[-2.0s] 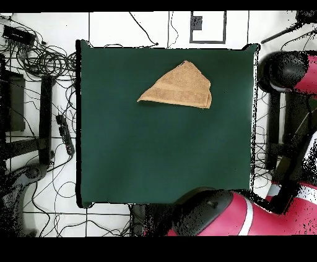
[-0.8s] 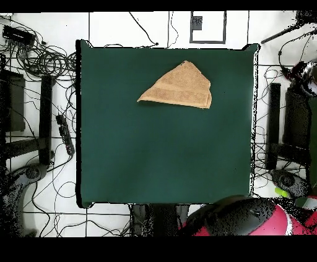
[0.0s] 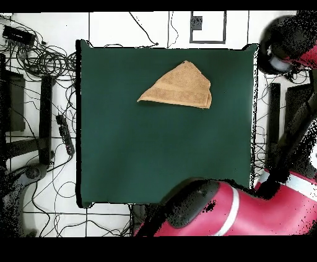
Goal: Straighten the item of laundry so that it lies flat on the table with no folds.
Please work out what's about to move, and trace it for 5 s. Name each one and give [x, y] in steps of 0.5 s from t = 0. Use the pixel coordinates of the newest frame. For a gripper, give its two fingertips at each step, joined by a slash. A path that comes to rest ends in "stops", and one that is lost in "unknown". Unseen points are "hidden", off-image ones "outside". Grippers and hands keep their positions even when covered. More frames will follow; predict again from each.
gripper: [279, 57]/[291, 63] [255, 61]/[266, 65] [250, 65]/[261, 69] [246, 61]/[257, 64] [236, 64]/[246, 67] [217, 70]/[227, 73] [212, 74]/[221, 76] [211, 74]/[221, 77] [211, 62]/[221, 65] [206, 59]/[217, 62] [205, 59]/[215, 61]

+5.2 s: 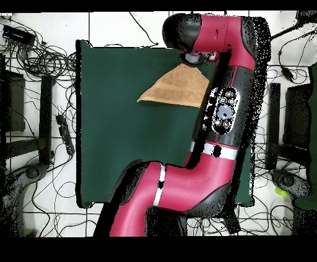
gripper: [201, 54]/[212, 57] [195, 48]/[205, 52] [194, 51]/[203, 55] [186, 44]/[196, 48] [178, 40]/[188, 44] [174, 48]/[184, 52] [176, 54]/[186, 58] [179, 46]/[189, 51] [185, 45]/[195, 49] [179, 52]/[189, 55] [179, 52]/[189, 55]

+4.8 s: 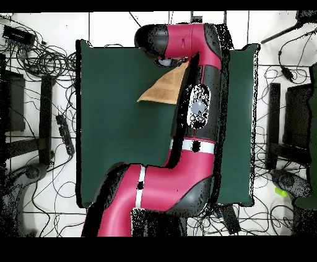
gripper: [179, 53]/[188, 56] [181, 50]/[190, 54] [182, 44]/[192, 48] [178, 45]/[188, 48] [174, 51]/[184, 54] [174, 62]/[183, 65] [178, 66]/[187, 69] [183, 66]/[191, 69] stops

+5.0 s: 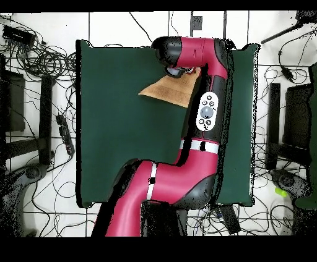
gripper: [183, 67]/[192, 71] [185, 68]/[189, 70] [183, 67]/[192, 71] [183, 67]/[192, 71] [184, 68]/[193, 73] [190, 63]/[199, 69] [200, 60]/[209, 66] [206, 67]/[214, 71] [204, 69]/[211, 73] [200, 66]/[207, 71] [199, 64]/[205, 72]

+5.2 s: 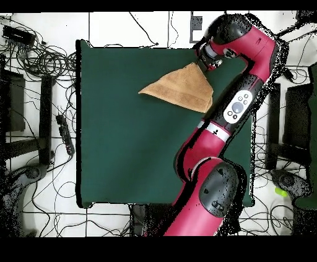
tan towel: [183, 88] [183, 88] [183, 88] [183, 88] [184, 92] [184, 96] [185, 94] [186, 83] [187, 70] stops
gripper: [197, 63]/[203, 70] [182, 53]/[189, 61] [172, 44]/[179, 52] [167, 46]/[175, 53] [174, 68]/[182, 74] [178, 87]/[187, 92] [189, 91]/[198, 96] [190, 72]/[198, 77] [191, 58]/[199, 64] [192, 58]/[200, 62] [189, 63]/[199, 66]

